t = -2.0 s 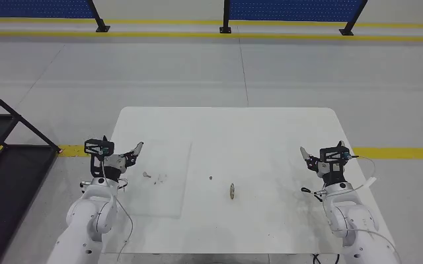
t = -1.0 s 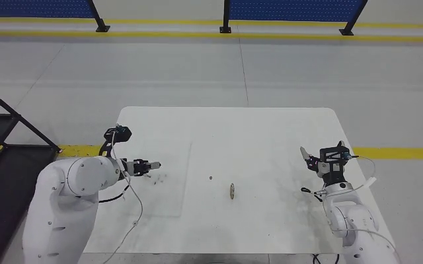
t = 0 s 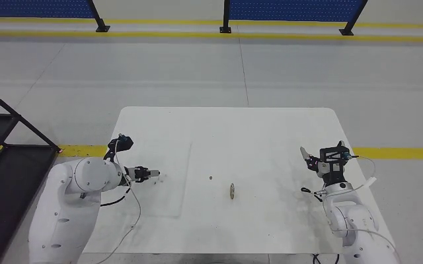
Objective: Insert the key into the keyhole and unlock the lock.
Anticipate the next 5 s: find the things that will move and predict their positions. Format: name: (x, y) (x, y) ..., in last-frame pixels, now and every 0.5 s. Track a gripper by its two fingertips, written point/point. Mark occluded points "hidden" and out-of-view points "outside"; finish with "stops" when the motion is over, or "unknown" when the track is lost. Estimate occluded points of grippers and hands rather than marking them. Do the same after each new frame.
small silver key: hidden hidden (147, 175) (147, 175) (147, 175) (147, 175) hidden hidden (153, 166) (166, 170) (156, 158)
left gripper: (159, 173)/(133, 174) (151, 176)/(141, 176) (150, 176)/(141, 176) (147, 175)/(143, 175) (147, 174)/(145, 175) (147, 174)/(145, 175) (144, 174)/(143, 174) (143, 173)/(142, 173) (152, 166)/(151, 167) (163, 169)/(162, 170) (154, 158)/(153, 160)

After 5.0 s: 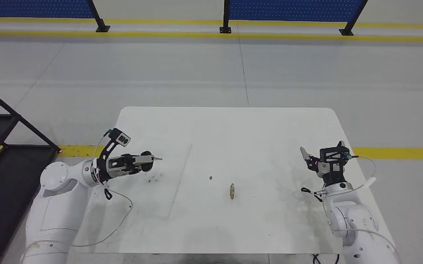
brass padlock: (232, 191) (232, 191) (232, 191) (232, 191) (232, 191) (232, 191) (232, 191) hidden hidden hidden (226, 181)
right gripper: (301, 147)/(342, 141) (298, 142)/(340, 134) (278, 147)/(319, 139) (247, 160)/(284, 152) (227, 167)/(263, 160) (223, 181)/(254, 173) (213, 191)/(244, 183) (214, 197)/(243, 189) (215, 199)/(242, 191) (227, 195)/(231, 193) (223, 180)/(226, 180)

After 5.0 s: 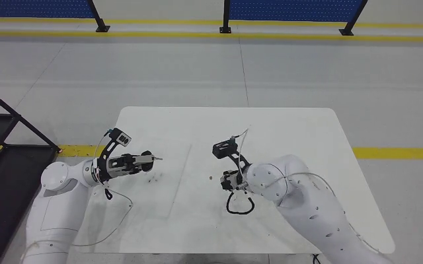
small silver key: (156, 158) (156, 158) (156, 158) (156, 158) (165, 161) (174, 164) (183, 167) (187, 167) (191, 166) (195, 166) (196, 167)
brass padlock: (226, 181) (217, 161) (215, 158) (219, 156) (220, 157) (221, 157) (221, 158) (219, 161) (216, 165) (213, 168) (213, 168)
left gripper: (154, 158)/(153, 160) (154, 158)/(153, 160) (154, 158)/(153, 160) (154, 158)/(153, 160) (163, 161)/(162, 163) (172, 164)/(171, 166) (180, 167)/(180, 169) (184, 167)/(184, 169) (188, 166)/(188, 168) (192, 166)/(192, 168) (194, 167)/(193, 169)
right gripper: (223, 180)/(226, 180) (210, 158)/(215, 158) (208, 155)/(213, 155) (212, 153)/(216, 154) (213, 153)/(217, 154) (213, 153)/(218, 155) (214, 153)/(219, 155) (211, 157)/(216, 159) (208, 161)/(213, 162) (206, 164)/(210, 166) (206, 164)/(210, 166)

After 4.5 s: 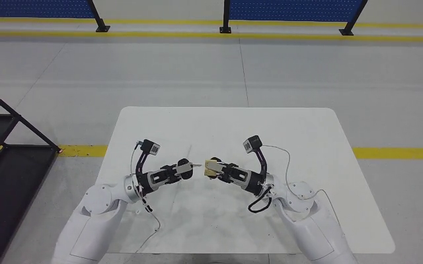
small silver key: (195, 166) (196, 167) (198, 167) (199, 167) (199, 167) (195, 168) (188, 170) (183, 166) stops
left gripper: (192, 166)/(192, 168) (194, 167)/(193, 169) (195, 167)/(195, 169) (196, 167)/(195, 169) (196, 167)/(196, 169) (192, 167)/(191, 169) (186, 169)/(185, 170) (182, 166)/(180, 166) (183, 165)/(181, 164) (184, 167)/(183, 165) (183, 168)/(183, 167)

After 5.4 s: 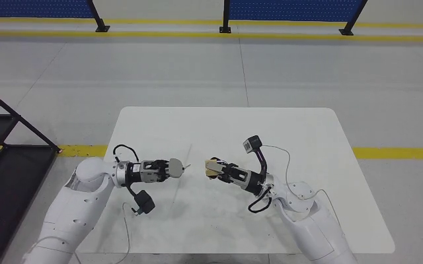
small silver key: (185, 168) (186, 170) (188, 173) (185, 177) (186, 178) (188, 181) (190, 183) (191, 182) stops
brass padlock: (214, 168) (214, 168) (214, 168) (214, 169) (211, 174) (209, 175) (207, 176) stops
left gripper: (182, 170)/(183, 168) (183, 172)/(184, 171) (184, 174)/(185, 174) (182, 177)/(183, 176) (182, 178)/(184, 177) (184, 182)/(185, 181) (187, 183)/(188, 183) (188, 182)/(189, 181) stops
right gripper: (206, 164)/(210, 166) (206, 164)/(210, 166) (206, 164)/(210, 166) (206, 165)/(209, 167) (203, 171)/(206, 172) (201, 173)/(204, 173) (199, 173)/(203, 174) stops

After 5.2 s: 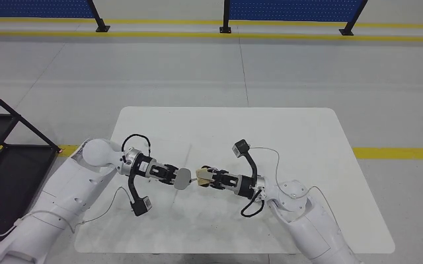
small silver key: (193, 180) (194, 180) (196, 179) (200, 172) (204, 166) stops
brass padlock: (205, 177) (205, 177) (205, 177) (210, 171) (215, 165) stops
left gripper: (190, 181)/(191, 180) (191, 180)/(192, 180) (194, 180)/(195, 179) (190, 180)/(189, 168) (185, 180)/(182, 157) (185, 173)/(181, 139) (185, 164)/(182, 124) (186, 162)/(184, 132) (188, 162)/(189, 147) (187, 162)/(191, 156) (187, 162)/(193, 164)
right gripper: (196, 174)/(200, 175) (196, 174)/(200, 175) (196, 174)/(200, 175) (202, 168)/(206, 169) (208, 162)/(212, 163) (210, 159)/(214, 160) stops

